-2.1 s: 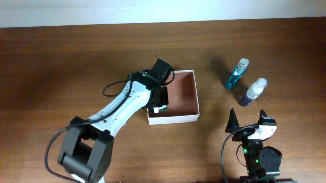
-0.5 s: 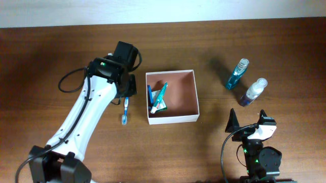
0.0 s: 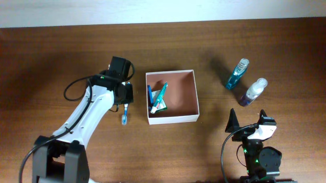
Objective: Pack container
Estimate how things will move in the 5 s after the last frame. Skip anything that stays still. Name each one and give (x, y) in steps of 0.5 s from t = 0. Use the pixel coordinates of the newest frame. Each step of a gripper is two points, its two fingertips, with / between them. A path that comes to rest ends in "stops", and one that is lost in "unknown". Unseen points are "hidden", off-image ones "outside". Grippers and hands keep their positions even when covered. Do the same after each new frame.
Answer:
blue and white toothbrush: (126, 105) (126, 105) (126, 105) (127, 106) (127, 102) (131, 93) (152, 89) (155, 93) (157, 98) stops
robot's left gripper: (117, 96)/(125, 96) (123, 97)/(132, 98) (125, 102)/(134, 103) (128, 102)/(131, 103) (127, 104)/(129, 104) (134, 91)/(136, 91) (152, 88)/(154, 88) (155, 88)/(157, 88) (157, 92)/(159, 92) (156, 95)/(158, 95) (154, 94)/(156, 94)

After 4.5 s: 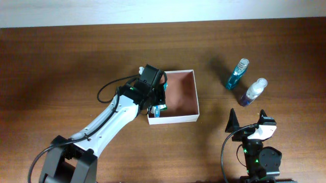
robot's left gripper: (156, 95)/(158, 95) (154, 94)/(156, 94) (153, 97)/(156, 96) (153, 93)/(164, 92) (119, 87)/(131, 84) (87, 94)/(112, 83) stops
robot's right gripper: (233, 109)/(258, 111) (233, 109)/(258, 111) (233, 109)/(258, 111) (233, 109)/(258, 111) (233, 109)/(258, 111) (233, 109)/(258, 111) (229, 110)/(254, 110) (226, 110)/(248, 109) (246, 84)/(276, 91) (254, 84)/(282, 93) (256, 80)/(278, 92)

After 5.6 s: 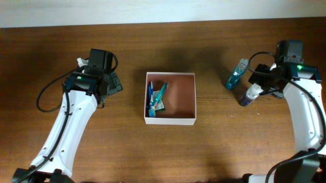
purple pump bottle with clear cap: (253, 92) (253, 92) (253, 92) (253, 92) (255, 92) (257, 94) (254, 90) (221, 88) (196, 83) (185, 81) (188, 81)
robot's right gripper: (253, 79)/(270, 88) (253, 77)/(267, 85) (254, 77)/(265, 84) (253, 81)/(262, 86) (258, 79)/(264, 82) (259, 82)/(265, 85) (257, 80)/(264, 82) (218, 73)/(225, 73) (193, 71)/(199, 69) (181, 70)/(186, 68) (183, 70)/(189, 69)

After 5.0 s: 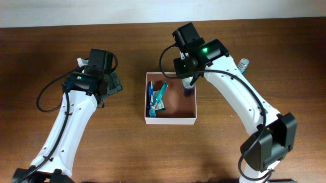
robot's right gripper: (183, 70)/(189, 69) (183, 72)/(188, 71) (183, 73)/(188, 72) (181, 75)/(194, 72) (221, 55)/(238, 56) (242, 57)/(259, 62) (234, 62)/(249, 67) (234, 60)/(248, 65) (239, 61)/(250, 66) (238, 66)/(245, 69) (240, 68)/(244, 70)

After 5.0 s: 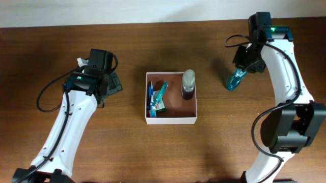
teal mouthwash bottle: (238, 76) (239, 81) (239, 85) (219, 92) (199, 100) (190, 103) stops
robot's right gripper: (240, 68)/(244, 70) (245, 71)/(250, 73) (238, 79)/(244, 80) (207, 90)/(213, 89) (191, 96)/(197, 95) (188, 99)/(193, 98) (187, 98)/(192, 97) (187, 101)/(192, 100) (184, 102)/(197, 98) (217, 111)/(235, 105) (249, 158)/(277, 144)

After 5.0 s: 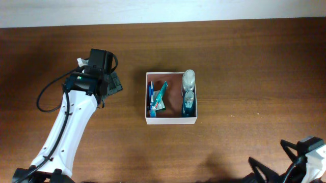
robot's left gripper: (86, 94)/(112, 83) (86, 94)/(112, 83) (86, 94)/(112, 83) (86, 94)/(112, 83) (86, 94)/(112, 83) (86, 94)/(112, 83) (86, 94)/(112, 83) (86, 94)/(112, 83) (61, 98)/(91, 82) (27, 158)/(57, 145) (43, 169)/(71, 156)
robot's right gripper: (249, 158)/(277, 144) (248, 161)/(278, 147) (255, 149)/(286, 141) (232, 113)/(258, 109) (226, 108)/(251, 107) (223, 112)/(249, 109) stops

